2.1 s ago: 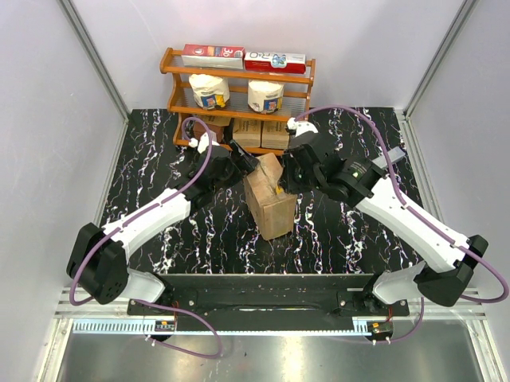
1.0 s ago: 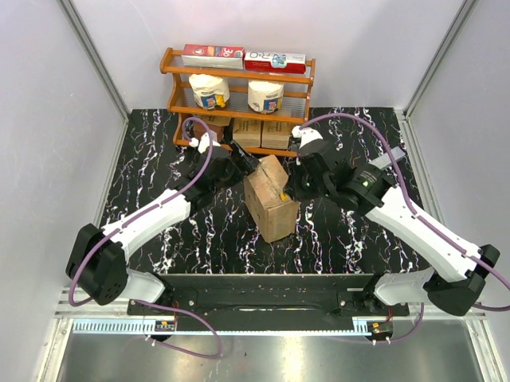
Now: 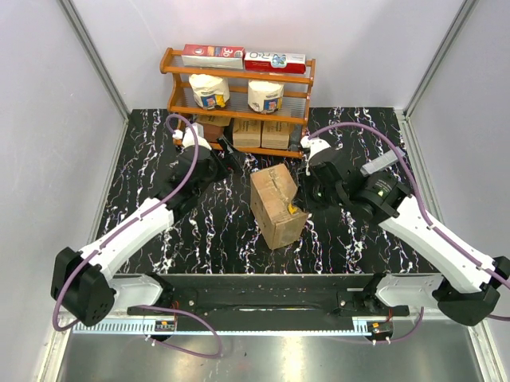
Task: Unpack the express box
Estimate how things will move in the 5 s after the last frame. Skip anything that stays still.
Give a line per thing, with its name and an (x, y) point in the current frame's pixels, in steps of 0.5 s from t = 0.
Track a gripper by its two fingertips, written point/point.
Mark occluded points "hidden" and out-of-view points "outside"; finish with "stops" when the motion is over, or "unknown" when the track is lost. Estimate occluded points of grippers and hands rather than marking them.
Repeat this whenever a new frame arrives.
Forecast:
brown cardboard box: (278, 207) (278, 207) (279, 207) (282, 208) (284, 209) (282, 205) (282, 202) (283, 202) (282, 202) (275, 203) (266, 201)
yellow box cutter: (294, 208) (292, 205) (294, 205) (299, 206) (309, 211) (319, 224) (319, 227) (320, 219) (314, 212) (309, 203) (303, 194)
robot's left gripper: (223, 164)/(245, 155) (251, 176)/(269, 171) (250, 175)/(270, 172) (250, 175)/(270, 172) (254, 176)/(274, 173) (244, 168)/(264, 164) (242, 171)/(266, 170) (241, 159)/(264, 158) (255, 171)/(273, 173) (250, 184)/(265, 187) (233, 188)/(253, 193)
robot's right gripper: (295, 202)/(297, 202) (291, 199)/(294, 198) (294, 200)/(297, 200) (301, 202)/(304, 202) (312, 208)/(314, 207) (323, 230)/(325, 229) (321, 220)/(323, 220) (321, 214)/(324, 214) (316, 207)/(319, 208) (309, 201)/(311, 201) (297, 191)/(300, 191)

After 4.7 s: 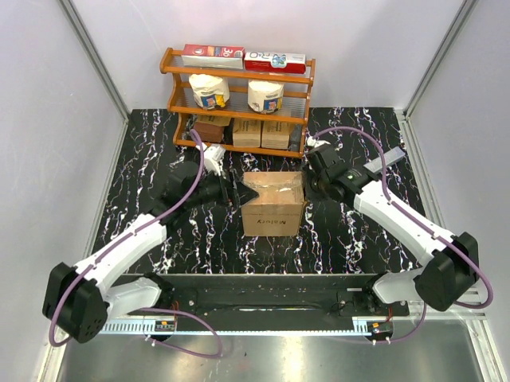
brown cardboard box: (273, 203) (261, 199) (261, 199) (261, 199) (262, 200) stops
yellow box cutter: (308, 200) (300, 189) (305, 174) (302, 170) (298, 169) (298, 167) (301, 169) (300, 169) (298, 168) stops
robot's left gripper: (243, 190)/(259, 194) (232, 172)/(254, 177) (233, 157)/(257, 163) (233, 165)/(257, 168) (232, 183)/(253, 182) (235, 150)/(259, 155) (263, 159)/(278, 163) (271, 160)/(286, 166) stops
robot's right gripper: (304, 196)/(306, 195) (300, 184)/(302, 184) (308, 170)/(311, 170) (305, 168)/(307, 168) (301, 166)/(303, 167) (302, 163)/(304, 163) (305, 166)/(307, 166) (303, 166)/(305, 166) (300, 165)/(302, 165) stops

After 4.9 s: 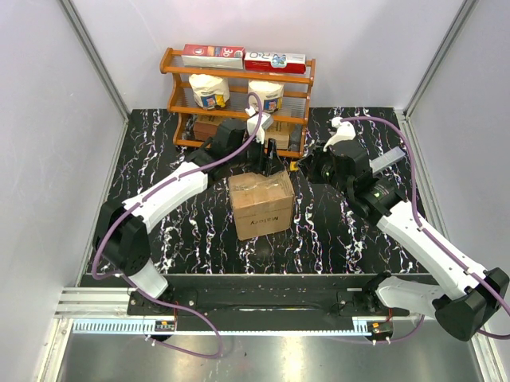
brown cardboard box: (261, 204) (261, 204) (260, 205) (260, 205) (260, 205) (260, 205) (261, 206) (263, 211) (266, 215) stops
yellow box cutter: (296, 166) (293, 169) (296, 170) (295, 169) (296, 165) (294, 166) (296, 171) (298, 175) (302, 180) (306, 188) (311, 194)
robot's left gripper: (272, 161)/(284, 167) (271, 162)/(283, 167) (270, 162)/(283, 168) (270, 162)/(282, 167) (270, 162)/(283, 167) (270, 162)/(283, 168) (272, 166)/(283, 169) (275, 171)/(282, 173) (278, 175)/(284, 176) stops
robot's right gripper: (299, 163)/(301, 163) (296, 167)/(299, 167) (300, 167)/(302, 167) (298, 165)/(300, 165) (299, 162)/(301, 162) (296, 164)/(299, 164) (299, 170)/(301, 170) (301, 175)/(303, 175) (306, 181)/(308, 181) (310, 189)/(312, 189) (315, 194)/(317, 194)

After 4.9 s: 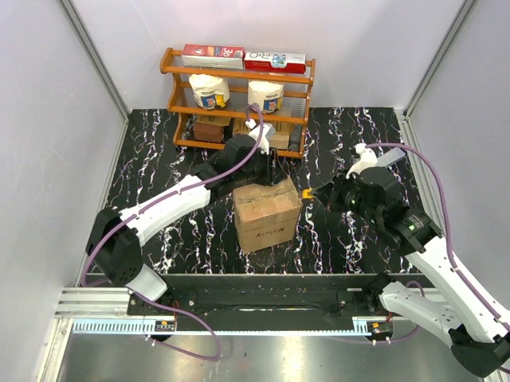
brown cardboard box: (266, 215) (264, 214) (264, 215) (264, 215) (261, 208) (254, 199) (253, 198) (253, 198) (255, 198) (258, 197) (260, 198)
yellow box cutter: (309, 193) (326, 197) (314, 221) (301, 234) (292, 213) (280, 186) (290, 175) (276, 223) (265, 227) (264, 226) (279, 220)
robot's left gripper: (278, 174)/(284, 175) (266, 168)/(282, 172) (262, 158)/(285, 165) (226, 163)/(247, 162) (231, 187)/(241, 187) (227, 195)/(236, 195) (203, 188)/(217, 186) (214, 148)/(232, 146) (238, 154)/(252, 154) (246, 162)/(256, 162) (237, 172)/(247, 174)
robot's right gripper: (314, 194)/(316, 194) (334, 199)/(336, 199) (314, 215)/(316, 215) (304, 233)/(306, 233) (293, 209)/(295, 208) (281, 180)/(283, 180) (290, 169)/(292, 169) (280, 217)/(282, 216) (257, 225)/(259, 224) (264, 220)/(266, 219) (280, 215)/(282, 214)

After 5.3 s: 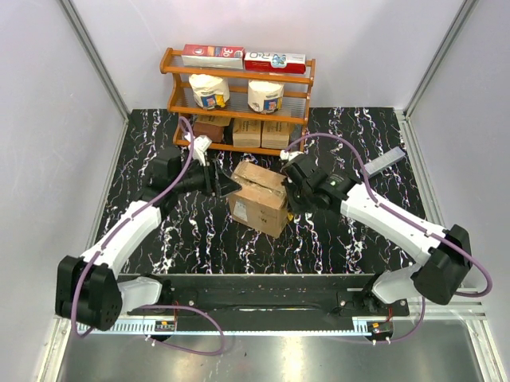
yellow box cutter: (290, 214) (295, 200) (297, 190) (298, 180) (297, 173) (296, 171) (296, 171) (297, 170) (297, 168) (296, 167) (293, 166)
robot's left gripper: (232, 184)/(242, 187) (227, 191)/(241, 198) (220, 153)/(239, 162) (260, 145)/(279, 154) (264, 154)/(282, 164) (261, 150)/(282, 163) (266, 153)/(284, 163) (269, 156)/(283, 164) stops
robot's right gripper: (291, 209)/(293, 208) (293, 194)/(295, 193) (304, 177)/(307, 177) (303, 177)/(305, 178) (303, 171)/(305, 172) (301, 169)/(303, 170) (301, 169)/(303, 170) (301, 169)/(303, 170) (303, 166)/(305, 166) (300, 164)/(302, 165) (297, 164)/(299, 164)

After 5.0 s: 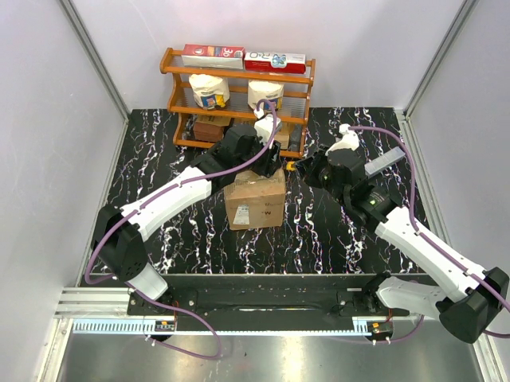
yellow box cutter: (292, 166) (291, 166) (290, 167) (290, 170) (292, 176) (298, 185) (301, 184) (294, 171) (290, 168) (288, 169) (290, 173)
robot's right gripper: (297, 164)/(299, 164) (296, 164)/(298, 165) (293, 165)/(295, 166) (293, 170)/(295, 170) (295, 176)/(297, 176) (301, 193)/(303, 193) (306, 180)/(308, 180) (297, 170)/(299, 170) (293, 166)/(295, 166) (291, 167)/(293, 167) (295, 180)/(297, 180)

